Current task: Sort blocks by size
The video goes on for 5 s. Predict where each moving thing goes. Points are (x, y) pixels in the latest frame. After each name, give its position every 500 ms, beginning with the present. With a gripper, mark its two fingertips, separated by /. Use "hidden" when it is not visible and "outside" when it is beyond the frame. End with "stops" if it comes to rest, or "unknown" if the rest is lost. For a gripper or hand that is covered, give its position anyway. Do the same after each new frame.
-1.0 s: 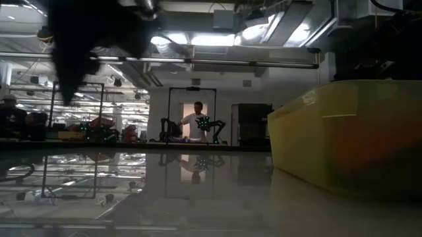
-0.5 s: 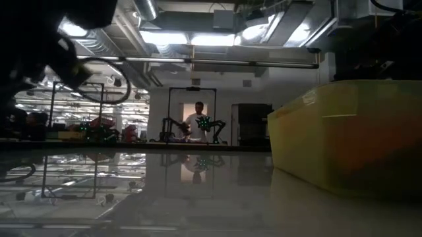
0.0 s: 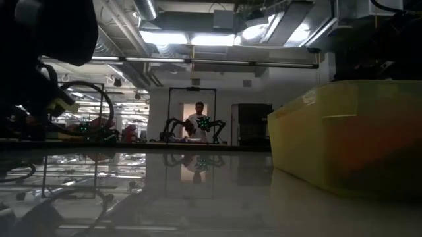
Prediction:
robot's left gripper: outside outside (53, 155)/(53, 153) (277, 10)/outside (308, 56)/(316, 45) (302, 97)/(315, 85) (258, 30)/(268, 13) outside (152, 3)/outside (117, 46)/(115, 37) (107, 61)/(103, 52)

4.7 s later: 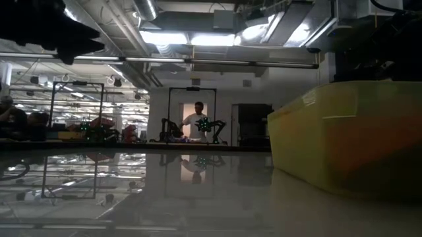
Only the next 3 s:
robot's left gripper: (106, 47)/(102, 37) (109, 71)/(106, 63) (112, 67)/(105, 58) (113, 59)/(108, 49) (112, 66)/(106, 60) stops

